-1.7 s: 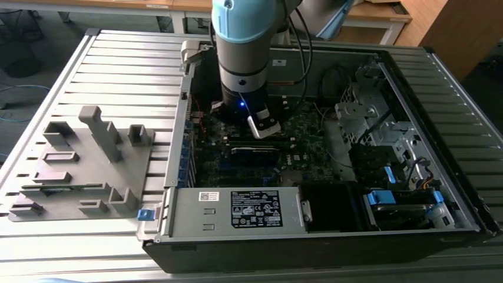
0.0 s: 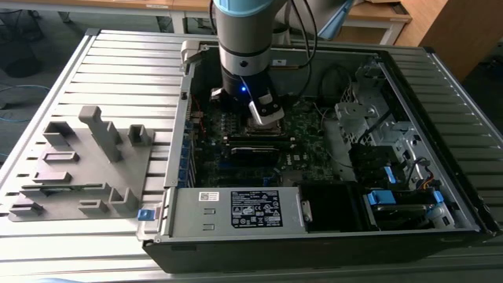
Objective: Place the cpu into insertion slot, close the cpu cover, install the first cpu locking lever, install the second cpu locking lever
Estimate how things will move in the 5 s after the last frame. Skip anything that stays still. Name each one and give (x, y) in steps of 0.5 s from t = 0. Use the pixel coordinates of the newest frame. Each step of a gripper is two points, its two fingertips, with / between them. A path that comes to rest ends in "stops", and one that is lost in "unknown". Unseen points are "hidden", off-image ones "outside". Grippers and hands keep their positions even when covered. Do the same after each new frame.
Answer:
gripper: (247, 120)/(247, 120) (247, 118)/(247, 118) (247, 117)/(247, 117) (247, 115)/(247, 115) (248, 113)/(248, 113) (250, 114)/(250, 114) (252, 115)/(252, 115) (256, 116)/(255, 116) (259, 117)/(259, 117) stops

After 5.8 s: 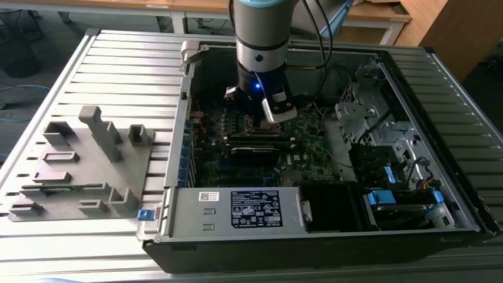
gripper: (259, 122)/(259, 122) (259, 124)/(259, 124) (259, 126)/(258, 126) (258, 126)/(258, 126) (257, 126)/(257, 126) (255, 127)/(255, 127) (255, 127)/(255, 127) (254, 127)/(254, 127) stops

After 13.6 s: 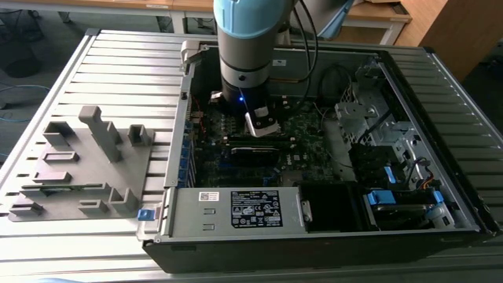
gripper: (245, 122)/(245, 122) (245, 120)/(245, 120) (246, 124)/(245, 124) (247, 124)/(246, 124) (252, 124)/(251, 124) (257, 124)/(257, 124) (261, 123)/(260, 123) (261, 120)/(261, 120) (261, 117)/(260, 117) stops

